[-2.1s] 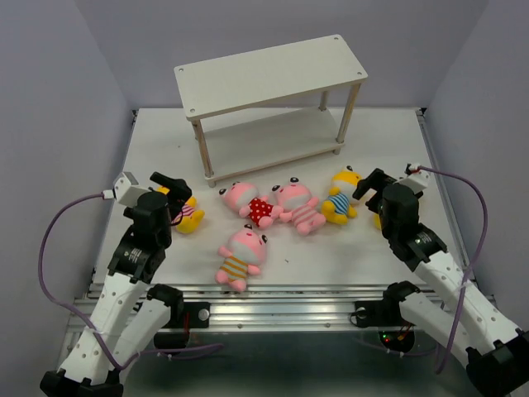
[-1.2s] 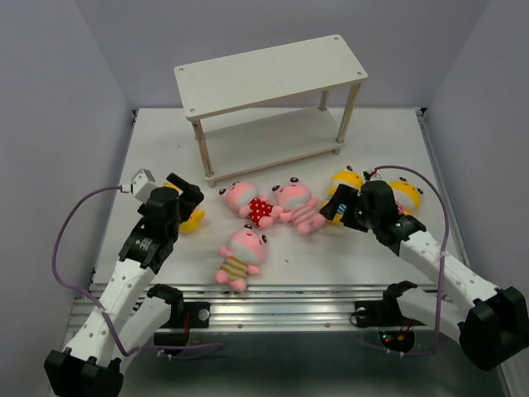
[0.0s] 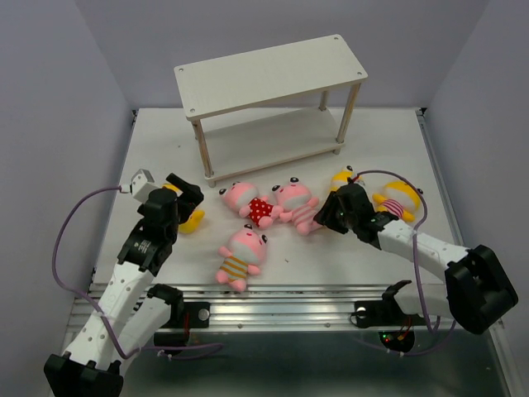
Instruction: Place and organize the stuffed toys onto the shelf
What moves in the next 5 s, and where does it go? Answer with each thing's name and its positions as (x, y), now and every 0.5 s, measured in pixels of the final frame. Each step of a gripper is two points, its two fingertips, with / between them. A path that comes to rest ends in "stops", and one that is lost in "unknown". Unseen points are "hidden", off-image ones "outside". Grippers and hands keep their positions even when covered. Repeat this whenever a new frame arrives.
pink plush toy with pink-striped shirt: (298, 206) (298, 207) (295, 180) (297, 155) (303, 137) (305, 129) (307, 125) stops
robot's left gripper: (177, 205)/(196, 186) (176, 207)/(196, 188) (179, 207)/(198, 188) (180, 207)/(200, 189) (183, 208)/(202, 190) (183, 208)/(203, 191) (184, 209)/(204, 191) (184, 210)/(204, 192) (184, 210)/(204, 192) (185, 210)/(205, 192) (191, 215)/(211, 199)
robot's right gripper: (314, 218)/(324, 222) (317, 218)/(317, 218) (314, 189)/(314, 189) (310, 165)/(310, 165) (318, 150)/(318, 150) (321, 140)/(322, 140) (323, 137)/(323, 138) (323, 137)/(325, 138) (321, 134)/(332, 140) (319, 129)/(341, 139) (309, 163)/(332, 167)

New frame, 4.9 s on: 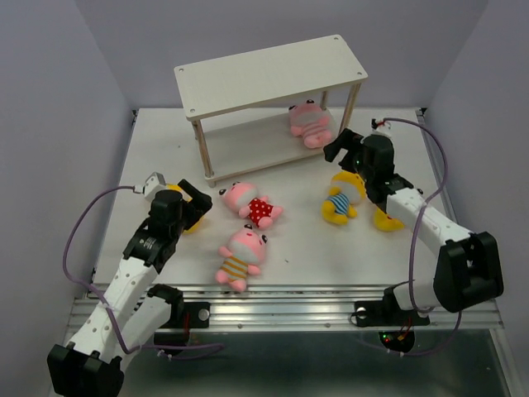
pink plush toy with red polka-dot shirt: (250, 204) (250, 204) (250, 204) (249, 205) (250, 204) (258, 181) (262, 158) (266, 143) (268, 137) stops
robot's left gripper: (189, 214)/(209, 197) (198, 220)/(218, 204) stops
robot's right gripper: (322, 149)/(344, 157) (278, 208)/(297, 202) (266, 216)/(284, 212) (268, 213)/(274, 212) (271, 211)/(271, 211) (276, 188)/(276, 188) (277, 160)/(277, 160) (283, 152)/(283, 152) (283, 147)/(283, 147) stops

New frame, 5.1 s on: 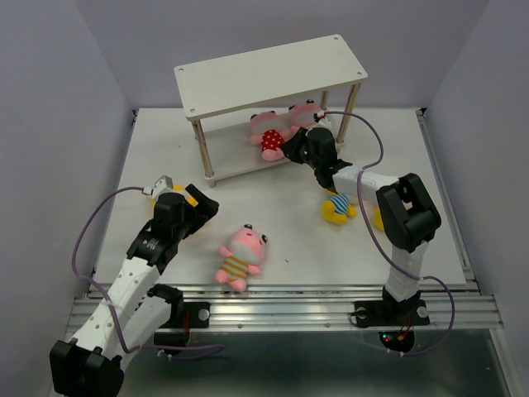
pink plush toy with orange-striped shirt: (242, 257) (242, 257) (242, 257) (242, 257) (242, 257) (242, 257) (243, 257) (246, 256) (248, 249) (247, 224) (238, 184)
robot's left gripper: (197, 219)/(216, 203) (197, 218)/(216, 203) (197, 218)/(216, 203) (200, 232)/(221, 217) (217, 263)/(241, 250) (217, 279)/(244, 267) (212, 285)/(236, 277) (223, 279)/(235, 275) (232, 277)/(232, 277) (243, 249)/(243, 249) (241, 214)/(241, 214)
robot's right gripper: (282, 145)/(286, 146) (280, 145)/(291, 149) (277, 140)/(296, 146) (286, 150)/(307, 154) (297, 166)/(319, 170) (298, 168)/(320, 172) (300, 169)/(323, 172) (301, 168)/(324, 171) (304, 165)/(327, 168) (306, 167)/(330, 171) (309, 169)/(333, 172)

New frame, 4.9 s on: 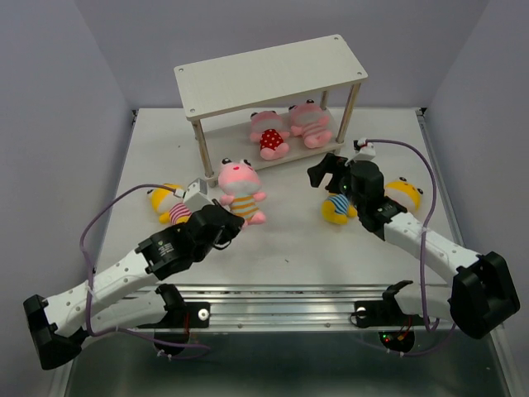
pink plush toy with orange-striped shirt: (241, 190) (230, 159) (239, 152) (234, 140) (229, 136) stops
robot's left gripper: (241, 219)/(241, 219) (234, 187)/(234, 187) (239, 180)/(239, 180) (235, 165)/(235, 165) (232, 158)/(232, 158) (232, 158)/(232, 158) (232, 159)/(232, 159) (229, 163)/(234, 160) (225, 162)/(235, 154) (216, 173)/(236, 159) (187, 223)/(206, 203)

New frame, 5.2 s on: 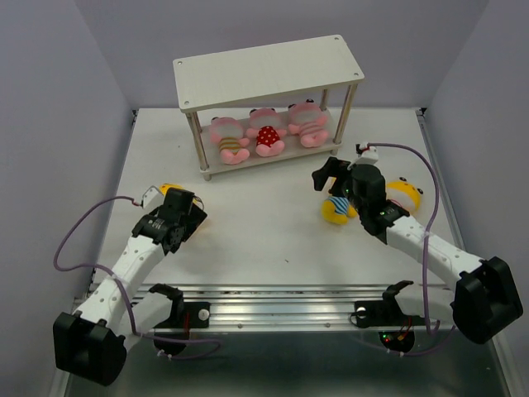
yellow plush toy with pink-striped shirt: (176, 207) (176, 207) (176, 207) (176, 207) (175, 201) (178, 142) (204, 65) (226, 65) (217, 68) stops
robot's left gripper: (180, 238)/(199, 217) (175, 240)/(190, 223) (179, 237)/(190, 227) (178, 229)/(191, 216) (184, 221)/(184, 221) (173, 148)/(173, 148) (207, 53)/(207, 53) (222, 77)/(222, 77) (210, 83)/(210, 83) (211, 81)/(216, 79) (208, 81)/(219, 78)

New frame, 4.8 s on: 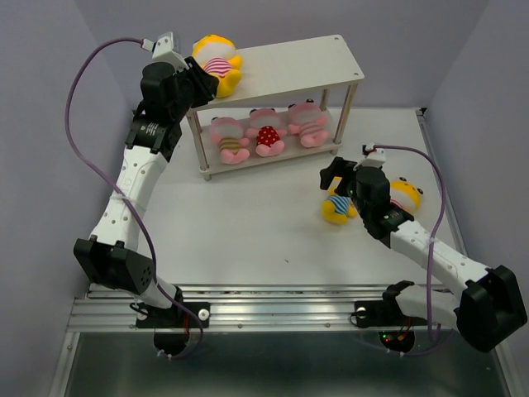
yellow plush toy with blue-striped shirt: (342, 196) (342, 196) (342, 196) (342, 196) (342, 196) (342, 196) (329, 155) (315, 83) (284, 71) (281, 64) (277, 62)
robot's left gripper: (210, 81)/(218, 79) (204, 83)/(220, 78) (197, 78)/(225, 72) (192, 165)/(214, 158) (191, 211)/(211, 198) (195, 214)/(215, 200) stops
robot's right gripper: (322, 170)/(348, 174) (322, 170)/(348, 174) (322, 171)/(348, 174) (328, 193)/(353, 200) (318, 202)/(343, 208) (330, 206)/(331, 206) (332, 173)/(333, 173) (327, 96)/(328, 96) (290, 83)/(291, 83) (281, 76)/(282, 76) (273, 76)/(277, 73)

